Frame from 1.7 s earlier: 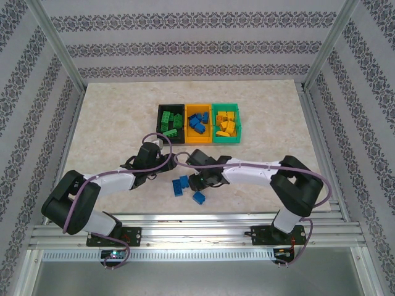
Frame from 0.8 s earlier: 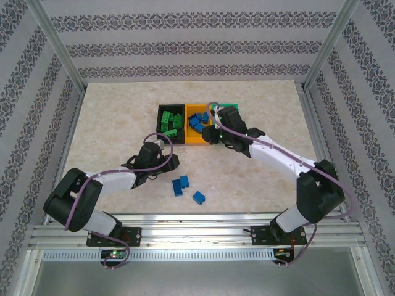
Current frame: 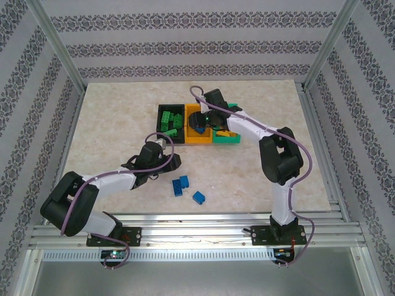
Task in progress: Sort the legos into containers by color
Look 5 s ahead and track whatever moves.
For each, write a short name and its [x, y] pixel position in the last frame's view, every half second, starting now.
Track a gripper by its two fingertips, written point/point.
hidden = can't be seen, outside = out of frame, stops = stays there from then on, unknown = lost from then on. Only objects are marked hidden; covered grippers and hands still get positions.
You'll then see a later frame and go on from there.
small blue lego brick: [184, 181] [184, 181] [184, 181] hidden hidden hidden [181, 182] hidden hidden hidden [206, 132]
robot's left gripper: [170, 162]/[179, 159] [173, 165]/[183, 165] [178, 173]/[188, 176] [179, 175]/[189, 181] [180, 175]/[189, 183] [180, 178]/[186, 184] [183, 178]/[187, 182] [190, 167]/[195, 171] [197, 145]/[203, 148] [194, 118]/[201, 119] [192, 117]/[203, 118]
robot's right gripper: [191, 121]/[198, 121] [196, 133]/[206, 132] [209, 154]/[218, 153] [212, 156]/[222, 155] [214, 157]/[225, 155] [214, 157]/[225, 156] [214, 157]/[225, 155] [220, 160]/[230, 158] [223, 161]/[234, 160] [225, 162]/[236, 161] [218, 170]/[228, 168]

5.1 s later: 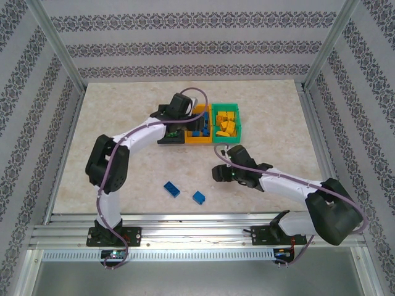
robot's left gripper: [190, 121]/[201, 122] [178, 139]/[188, 140] [173, 149]/[183, 150] [174, 150]/[184, 150] [175, 150]/[185, 150] [177, 150]/[187, 150] [176, 152]/[185, 152] [174, 153]/[184, 153] [171, 155]/[181, 155] [169, 160]/[179, 160] [168, 164]/[178, 163]
robot's right gripper: [214, 172]/[225, 170] [202, 184]/[212, 180] [195, 194]/[204, 187] [193, 202]/[201, 193] [196, 199]/[200, 194] [195, 195]/[199, 191] [195, 170]/[200, 167] [204, 129]/[210, 128] [200, 114]/[205, 114] [192, 111]/[197, 111] [193, 109]/[199, 109]

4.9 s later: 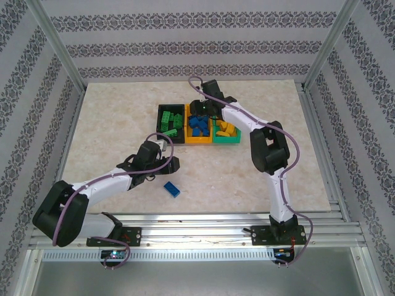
long blue lego brick: [172, 189] [172, 189] [172, 189] [174, 192] [175, 194] [175, 193] [176, 193] [179, 192] [183, 194] [192, 167] [198, 141]
robot's left gripper: [168, 163]/[178, 163] [169, 167]/[179, 166] [167, 169]/[177, 169] [167, 179]/[177, 177] [164, 190]/[177, 189] [168, 197]/[182, 197] [170, 189]/[185, 189] [174, 188]/[187, 189] [183, 190]/[189, 191] [190, 168]/[196, 168] [200, 121]/[205, 122]
robot's right gripper: [193, 109]/[198, 109] [191, 113]/[201, 112] [194, 123]/[203, 121] [209, 145]/[219, 142] [219, 154]/[230, 151] [219, 152]/[229, 150] [219, 153]/[230, 151] [221, 153]/[232, 151] [221, 155]/[232, 152] [222, 154]/[234, 151] [228, 158]/[239, 155]

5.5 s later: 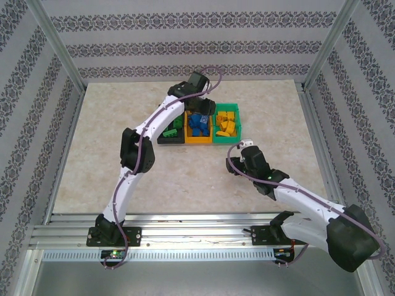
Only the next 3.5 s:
robot's left gripper: [201, 109]/[210, 110] [188, 124]/[199, 126] [144, 139]/[157, 137] [103, 149]/[124, 141] [98, 152]/[121, 146] [107, 147]/[128, 143] [112, 135]/[134, 133] [113, 138]/[134, 136]
robot's right gripper: [229, 159]/[241, 157] [233, 159]/[246, 158] [258, 143]/[271, 146] [274, 134]/[289, 138] [272, 132]/[288, 136] [261, 137]/[282, 140] [257, 134]/[278, 135] [256, 134]/[277, 134]

